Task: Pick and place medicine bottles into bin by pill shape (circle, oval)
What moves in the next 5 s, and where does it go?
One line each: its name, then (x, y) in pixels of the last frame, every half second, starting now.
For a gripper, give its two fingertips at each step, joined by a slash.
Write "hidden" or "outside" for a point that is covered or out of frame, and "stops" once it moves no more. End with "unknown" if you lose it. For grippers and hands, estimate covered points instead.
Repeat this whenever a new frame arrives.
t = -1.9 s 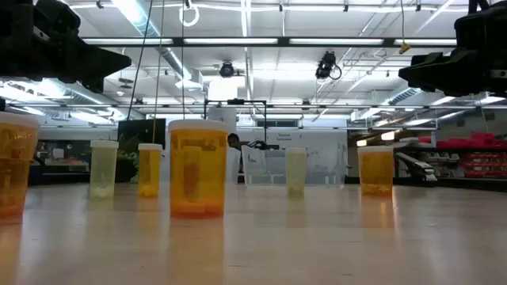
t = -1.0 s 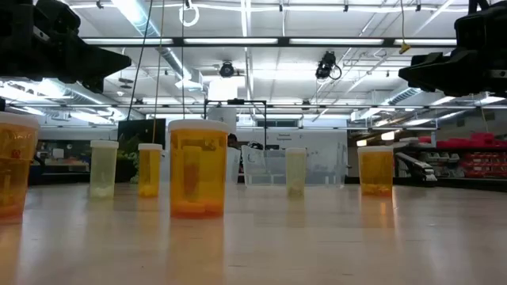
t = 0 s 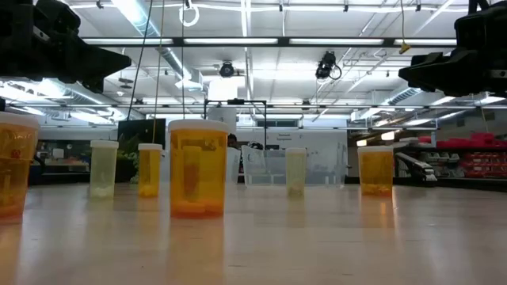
robot's left gripper: (131, 64)/(130, 63) (131, 64)/(130, 63) (131, 64)/(130, 63) (132, 61)/(132, 60) (134, 59)/(133, 58) (137, 84)/(137, 84) (160, 97)/(161, 95) (169, 129)/(173, 125) (162, 148)/(173, 140) (159, 158)/(172, 153) (165, 164)/(179, 159)

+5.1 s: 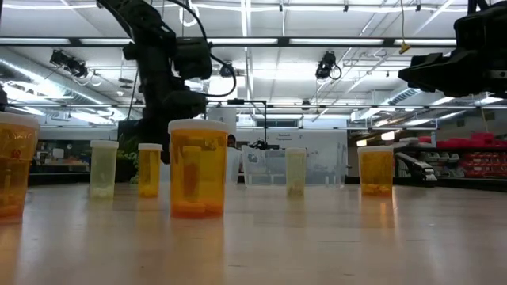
robot's left gripper: (168, 164)/(182, 159) (173, 169)/(186, 164) (185, 167)/(198, 162) (188, 162)/(197, 158) (202, 128)/(210, 123) (197, 135)/(207, 132) (186, 163)/(196, 163) (181, 162)/(193, 163) (182, 148)/(193, 149) (206, 134)/(213, 127) (213, 126)/(219, 114)

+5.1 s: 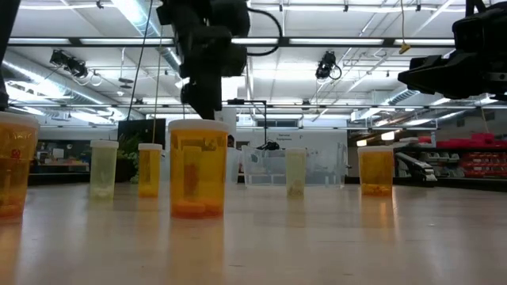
large amber pill bottle: (6, 166) (6, 166) (6, 166) (6, 166) (6, 166) (7, 166) (9, 166) (26, 156) (92, 118) (153, 103) (199, 112)
robot's left gripper: (212, 124)/(218, 110) (180, 105)/(178, 79) outside outside outside outside (10, 145)/outside (33, 145)/(20, 139) (106, 105)/(109, 86) (167, 109)/(173, 94) (201, 115)/(207, 105)

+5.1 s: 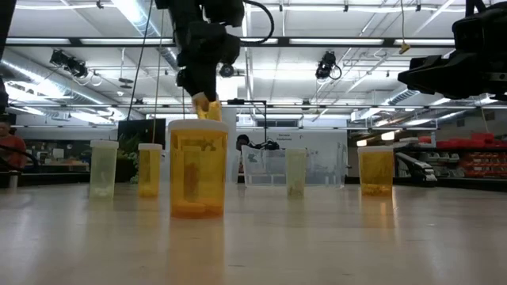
large amber pill bottle: (208, 113) (213, 123) hidden hidden hidden hidden hidden hidden hidden hidden hidden
robot's left gripper: (207, 111)/(213, 102) (211, 117)/(219, 114) (214, 144)/(221, 143) (214, 155)/(221, 156) (211, 156)/(217, 156) (206, 160)/(213, 162) (203, 154)/(209, 157) (208, 129)/(214, 126) (193, 115)/(190, 110) (191, 132)/(186, 128) (184, 142)/(181, 138)

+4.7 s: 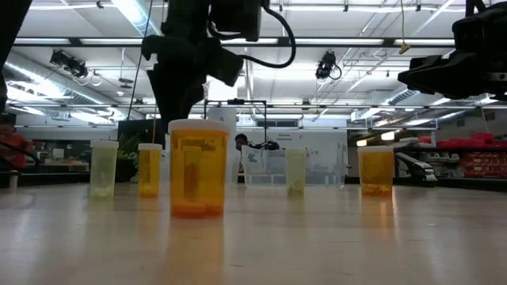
small bottle with pink contents: (191, 173) (191, 173) (191, 173) (191, 173) (191, 173) (197, 169) (230, 151) (262, 133) (286, 130) (296, 148) (297, 159)
robot's left gripper: (176, 138)/(171, 135) (181, 142)/(180, 137) (177, 156)/(178, 152) (188, 173)/(189, 170) (191, 173)/(193, 171) (196, 169)/(197, 168) (236, 137)/(238, 135) (270, 114)/(274, 112) (286, 135)/(290, 133) (306, 148)/(310, 148) (305, 157)/(309, 157)

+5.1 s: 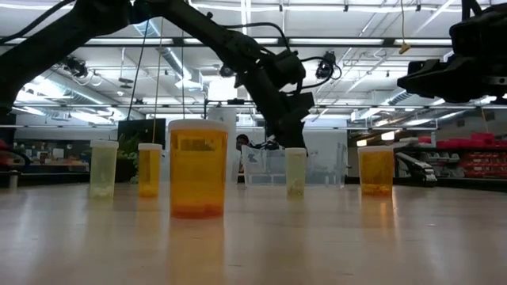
small bottle with pink contents: (296, 159) (288, 158) (272, 162) (266, 165) (268, 165) (269, 167) stops
robot's left gripper: (303, 159)/(306, 158) (290, 156)/(292, 156) (272, 162)/(274, 161) (266, 164)/(268, 163) (270, 164)/(271, 164) (269, 167)/(270, 167) (270, 167)/(270, 167) (269, 166)/(269, 168) (272, 149)/(273, 150) (284, 131)/(282, 130) (279, 142)/(276, 138)

